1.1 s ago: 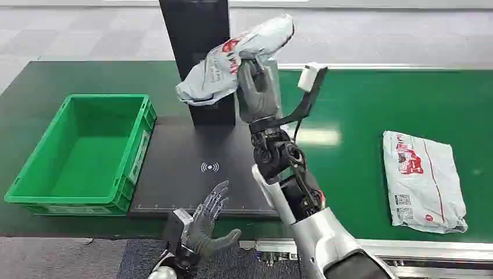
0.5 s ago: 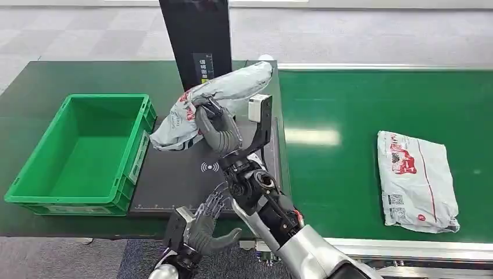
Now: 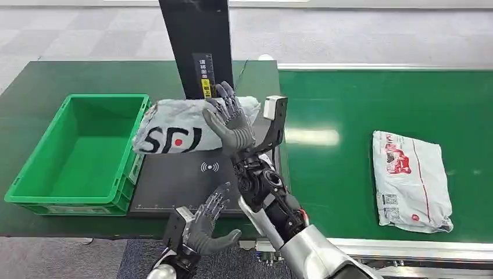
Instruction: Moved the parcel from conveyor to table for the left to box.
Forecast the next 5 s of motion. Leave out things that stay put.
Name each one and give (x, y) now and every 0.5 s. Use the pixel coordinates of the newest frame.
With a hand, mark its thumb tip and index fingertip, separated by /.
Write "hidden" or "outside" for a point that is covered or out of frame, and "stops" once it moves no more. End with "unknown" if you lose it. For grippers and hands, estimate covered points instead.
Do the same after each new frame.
white plastic parcel with red print: (196, 126) (194, 182) (193, 183) (193, 183) (196, 179) (198, 175) (206, 173) (205, 173) (83, 123) (23, 119) (20, 123)
flat white parcel with red print: (411, 183) (406, 183) (400, 183) (395, 183) (390, 182) (384, 182) (379, 182) (374, 182) (368, 182) (362, 181) (357, 181)
left robot hand: (239, 233)/(229, 184) (235, 235)/(223, 187) (205, 235)/(188, 186) (147, 237)/(127, 184) (186, 211)/(178, 170) (224, 185)/(230, 156) (224, 185)/(239, 168) (220, 185)/(233, 166) (89, 131)/(52, 116) (32, 134)/(2, 123) outside
right robot hand: (206, 111)/(209, 98) (242, 100)/(244, 86) (317, 98)/(331, 82) (331, 151)/(371, 114) (312, 164)/(345, 128) (292, 178)/(318, 142) (295, 180)/(322, 144) (297, 186)/(324, 150) (304, 198)/(331, 163) (303, 199)/(332, 166) (300, 198)/(327, 165)

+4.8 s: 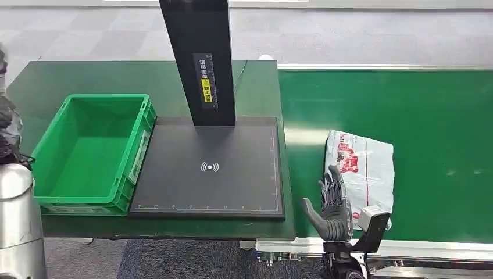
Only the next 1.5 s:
white plastic parcel with red print: (2, 112) (48, 139) (75, 151) (85, 156)
flat white parcel with red print: (359, 181) (354, 181) (349, 181) (343, 181)
left robot hand: outside (77, 123)/(63, 106) (97, 101)/(70, 72) (122, 144)/(87, 105)
right robot hand: (303, 199)/(331, 166) (295, 197)/(320, 163) stops

